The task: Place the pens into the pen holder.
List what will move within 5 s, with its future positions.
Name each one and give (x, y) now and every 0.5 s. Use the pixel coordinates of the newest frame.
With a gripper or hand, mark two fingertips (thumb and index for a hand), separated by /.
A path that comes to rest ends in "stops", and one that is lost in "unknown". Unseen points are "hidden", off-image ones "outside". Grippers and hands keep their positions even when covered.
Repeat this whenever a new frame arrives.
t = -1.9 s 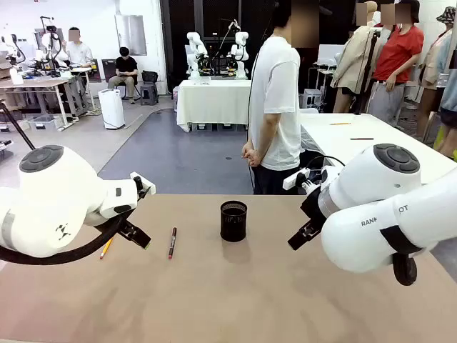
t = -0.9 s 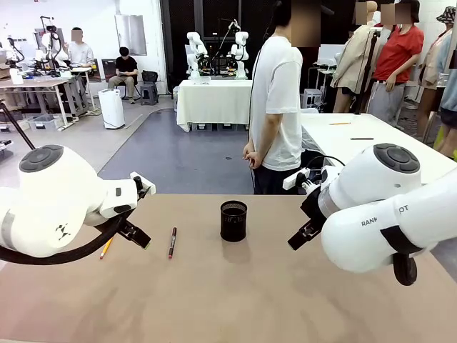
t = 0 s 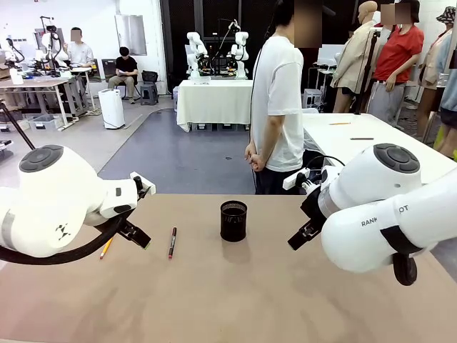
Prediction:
yellow pencil: (340, 124) (340, 124) (340, 124) (340, 124) (340, 124) (340, 124) (340, 124) (340, 124) (340, 124) (340, 124) (338, 113)
hand on the left: (250, 160)/(255, 169) (248, 160)/(254, 169) (248, 159)/(254, 167) (251, 162)/(256, 169) (255, 167)/(260, 173) (258, 171)/(263, 175) (260, 174)/(263, 179) (260, 175)/(262, 180) (258, 175)/(260, 180) (254, 174)/(256, 178) (284, 165)/(280, 169)
hand on the right: (246, 154)/(247, 159) (245, 154)/(246, 159) (247, 153)/(248, 158) (247, 152)/(249, 157) (248, 153)/(250, 157) outside outside outside outside (331, 123)/(338, 124) (331, 113)/(333, 116)
robot's left gripper: (146, 246)/(123, 231) (154, 250)/(132, 236) (138, 206)/(122, 194) (112, 178)/(103, 163) (100, 159)/(92, 145) (101, 147)/(92, 134) (101, 147)/(92, 134) (101, 147)/(92, 134) (105, 194)/(89, 179) (100, 214)/(83, 201) (95, 217)/(79, 203)
robot's right gripper: (314, 229)/(291, 247) (303, 235)/(281, 252) (315, 207)/(297, 222) (344, 162)/(333, 176) (363, 137)/(355, 147) (369, 136)/(362, 145) stops

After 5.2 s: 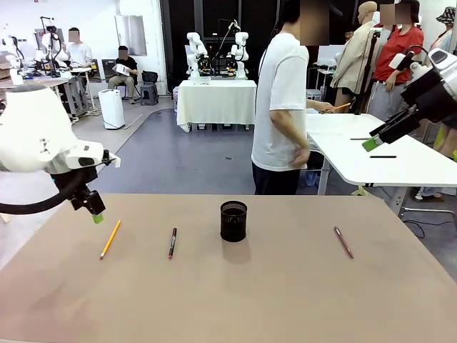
yellow pencil: (110, 239) (110, 239) (110, 239) (110, 239) (110, 239) (110, 239) (113, 237) (125, 215) (145, 172) (143, 161) (150, 160)
yellow pencil: (338, 107) (326, 114) (330, 116) (333, 118) (335, 119) (331, 115) (326, 114) (323, 114) hidden (316, 112) (318, 115)
pinkish-brown pen: (361, 139) (361, 139) (359, 135) (357, 130) (351, 125) (332, 115) (325, 113) (323, 113) hidden (315, 110) (316, 111)
black marker with red end: (383, 156) (383, 156) (383, 156) (383, 156) (383, 156) (383, 156) (383, 156) (382, 157) (382, 157) hidden (316, 114)
hand on the left: (300, 160)/(293, 165) (331, 112)/(331, 117) (333, 115)/(335, 120) (336, 117)/(338, 122) (338, 118)/(341, 123) (336, 113)/(341, 115) (353, 125)/(359, 127) (369, 143)/(375, 145) (366, 150)/(373, 151) (330, 116)/(333, 121) (318, 114)/(321, 118)
hand on the right: (331, 108)/(331, 112) (318, 111)/(321, 115) (330, 116)/(332, 120) (341, 122)/(344, 125) (346, 124)/(349, 127) (327, 113)/(330, 116) (324, 111)/(324, 115) (322, 112)/(320, 117) (318, 113)/(317, 118) (318, 109)/(317, 114) (315, 109)/(317, 114)
robot's left gripper: (97, 223)/(77, 210) (106, 234)/(81, 227) (117, 237)/(90, 233) (123, 233)/(95, 232) (125, 233)/(100, 232) (120, 232)/(108, 232) (116, 232)/(114, 232) (134, 206)/(132, 206) (151, 155)/(150, 156) (146, 149)/(146, 149) (149, 146)/(150, 146)

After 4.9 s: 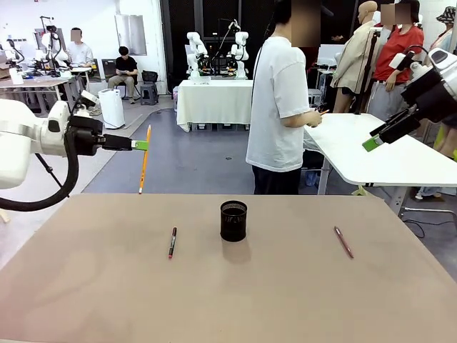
yellow pencil: (145, 159) (172, 163) (198, 167) (225, 171) (229, 172) (223, 169) (191, 161) (162, 149) (150, 144) stops
yellow pencil: (318, 115) (317, 114) (316, 113) (315, 111) hidden hidden (293, 131) (299, 142) (296, 147) (275, 146) (253, 147)
pinkish-brown pen: (316, 111) (317, 111) (317, 110) (318, 109) (306, 115) (292, 121) (285, 131) (243, 177) (228, 206) (229, 215) (230, 216)
black marker with red end: (316, 114) (315, 114) (315, 114) (314, 114) (306, 116) (293, 120) (291, 133) (298, 142) (296, 149) (278, 148) (275, 148)
hand on the left: (318, 114)/(321, 118) (317, 115)/(320, 119) (316, 116)/(319, 120) (315, 117)/(318, 121) (310, 114)/(313, 118) (293, 117)/(295, 121) (281, 125)/(284, 129) (241, 164)/(240, 169) (227, 190)/(223, 195) (250, 163)/(249, 171) (252, 141)/(251, 148)
hand on the right: (315, 109)/(316, 114) (317, 109)/(318, 113) (319, 108)/(319, 113) (321, 108)/(321, 113) (309, 110)/(310, 115) (296, 118)/(295, 126) (293, 129)/(286, 137) (299, 137)/(292, 149) (296, 143)/(288, 157) (280, 144)/(273, 155) (273, 147)/(266, 158)
robot's left gripper: (148, 147)/(148, 147) (172, 147)/(173, 147) (202, 148)/(203, 147) (226, 163)/(227, 161) (230, 165)/(230, 164) (225, 162)/(225, 161) (190, 154)/(191, 153) (159, 140)/(160, 139) (150, 136)/(150, 134) stops

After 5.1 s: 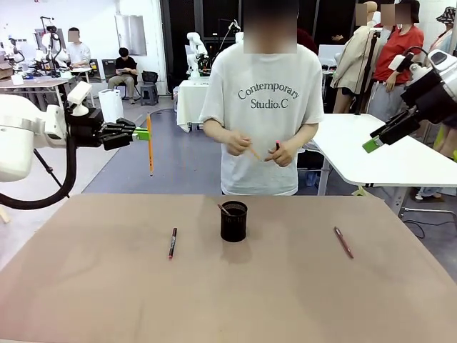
yellow pencil: (150, 144) (150, 144) (150, 144) (150, 144) (150, 144) (150, 144) (150, 144) (163, 146) (194, 156) (224, 169) (233, 180)
yellow pencil: (249, 148) (223, 194) (228, 213) stops
black marker with red end: (277, 149) (285, 148) (278, 148) (257, 156) (224, 193) (230, 212) stops
hand on the left: (248, 141)/(246, 147) (217, 177)/(212, 183) (230, 172)/(219, 180) (254, 152)/(252, 157) (220, 176)/(219, 181) (230, 169)/(230, 174) (232, 179)/(228, 185) outside outside outside outside
hand on the right: (274, 149)/(266, 159) (280, 144)/(276, 153) (277, 145)/(273, 152) (272, 148)/(267, 153) (291, 153)/(292, 159) (293, 168)/(302, 174) (292, 170)/(301, 177) outside outside outside outside
robot's left gripper: (150, 136)/(151, 134) (150, 136)/(151, 134) (150, 136)/(151, 134) (150, 136)/(151, 134) (150, 136)/(151, 134) (150, 136)/(151, 134) (150, 136)/(151, 134) (156, 137)/(156, 136) (204, 142)/(204, 141) (227, 163)/(228, 161) (237, 176)/(237, 175)

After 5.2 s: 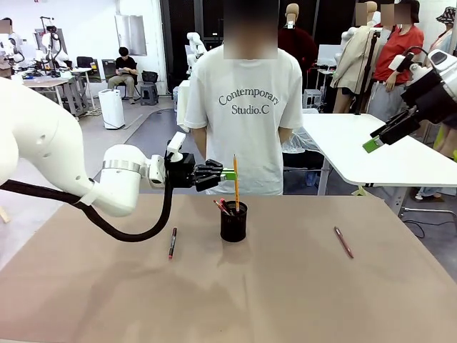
yellow pencil: (236, 184) (235, 186) (234, 187) (228, 209) stops
robot's left gripper: (236, 176)/(237, 174) (236, 177)/(236, 176) (235, 179)/(235, 177) (234, 183)/(235, 172) (229, 184)/(232, 166) (217, 181)/(222, 164) (177, 178)/(187, 165) (153, 145)/(161, 132) (146, 135)/(152, 124) stops

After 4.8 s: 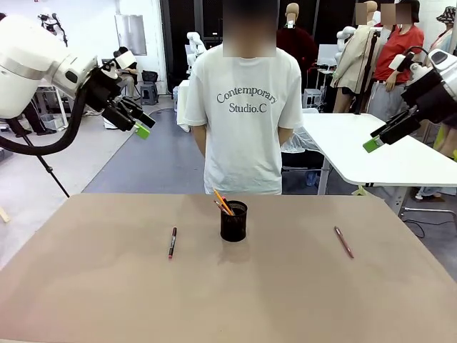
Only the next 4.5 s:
robot's right gripper: (372, 139)/(365, 149) (359, 149)/(351, 157) (352, 169)/(334, 179) (358, 195)/(335, 202) (359, 193)/(336, 200) (360, 215)/(335, 218) (362, 222)/(335, 225) (355, 227)/(329, 229) stops

